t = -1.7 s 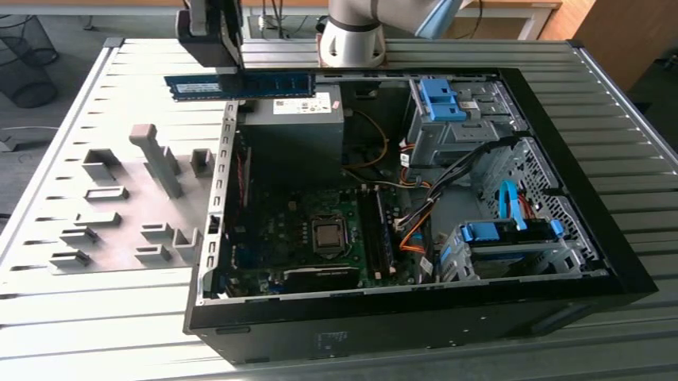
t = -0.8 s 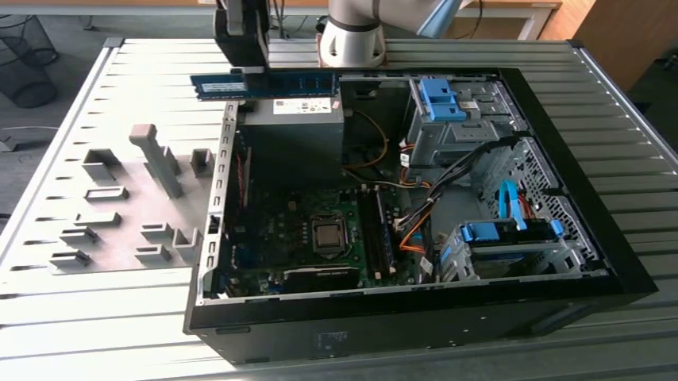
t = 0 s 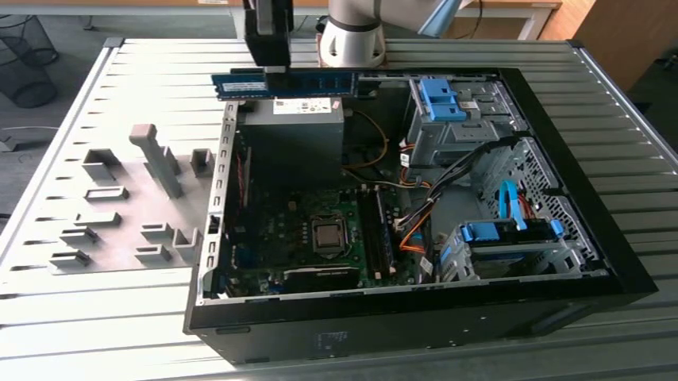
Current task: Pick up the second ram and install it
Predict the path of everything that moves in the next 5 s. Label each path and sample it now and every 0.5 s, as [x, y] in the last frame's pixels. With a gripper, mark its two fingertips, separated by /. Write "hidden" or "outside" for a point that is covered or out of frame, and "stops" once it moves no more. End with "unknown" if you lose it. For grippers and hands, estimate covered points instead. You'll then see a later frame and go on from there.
blue RAM stick: [285, 85] [296, 85] [307, 85] [317, 85] [328, 85] [341, 84] [355, 84] [368, 84] [375, 84] stops
gripper: [279, 94]/[279, 97] [290, 93]/[290, 96] [301, 93]/[301, 96] [310, 93]/[310, 96] [320, 93]/[320, 96] [334, 93]/[335, 95] [349, 92]/[349, 95] [361, 92]/[362, 95] [368, 92]/[368, 95] stops

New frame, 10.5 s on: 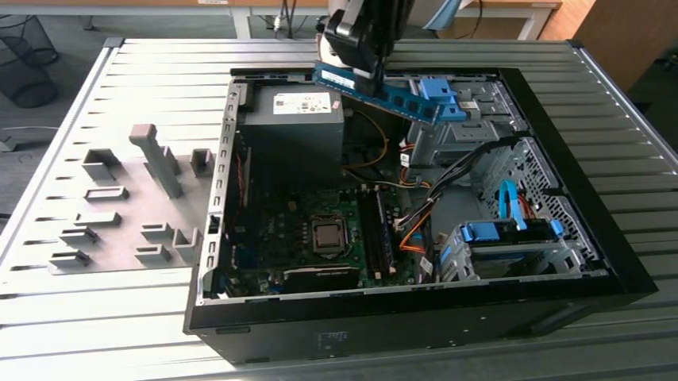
blue RAM stick: [377, 94] [377, 96] [377, 98] [376, 99] [375, 100] [375, 102] [374, 105] [374, 107] stops

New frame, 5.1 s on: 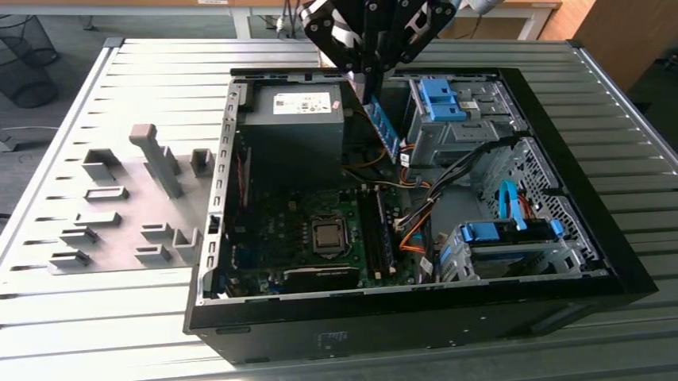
blue RAM stick: [373, 110] [372, 112] [371, 113] [371, 116] [371, 122] [372, 129] [372, 133] [373, 137] stops
gripper: [369, 106]/[365, 107] [369, 107]/[365, 107] [369, 107]/[365, 108] [370, 109]/[365, 109] [370, 115]/[366, 115] [372, 121]/[368, 121] [372, 127]/[368, 127] [372, 130]/[368, 130] stops

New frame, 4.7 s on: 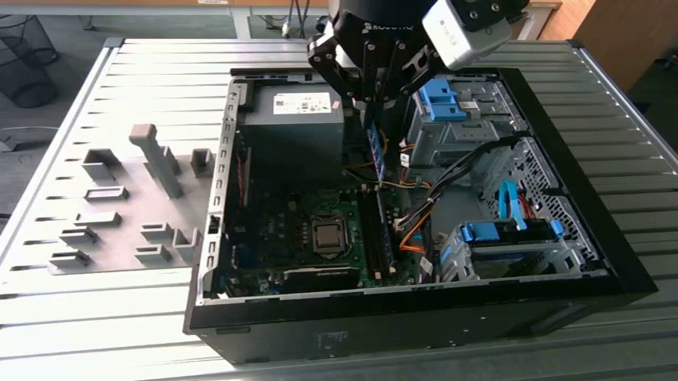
blue RAM stick: [373, 139] [373, 143] [374, 149] [375, 152] [375, 153] [375, 153] [375, 155] [375, 156] [375, 158] stops
gripper: [372, 130]/[368, 131] [371, 135]/[367, 136] [372, 141]/[368, 141] [373, 146]/[369, 146] [372, 147]/[369, 147] [372, 147]/[369, 147] [372, 147]/[369, 147] [372, 148]/[369, 148] [372, 150]/[368, 150] stops

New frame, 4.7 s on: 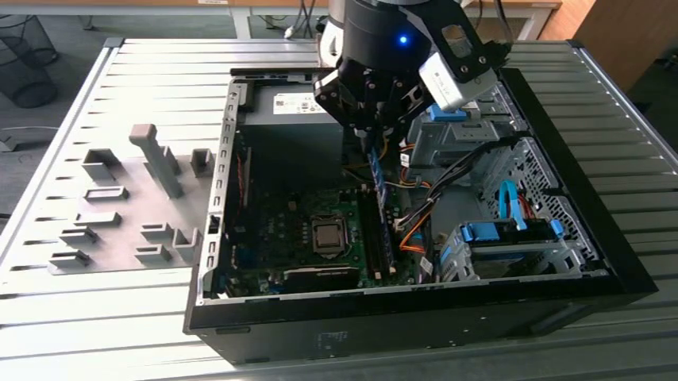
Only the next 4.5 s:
blue RAM stick: [374, 162] [374, 164] [373, 165] [373, 167] [373, 168] [373, 169] [373, 169] [373, 173] [372, 179] [372, 185]
gripper: [371, 153]/[368, 154] [371, 154]/[368, 154] [371, 154]/[368, 154] [371, 156]/[367, 156] [370, 159]/[367, 159] [370, 159]/[367, 160] [370, 159]/[367, 160] [370, 161]/[366, 161] [369, 165]/[366, 166] [369, 170]/[365, 170]

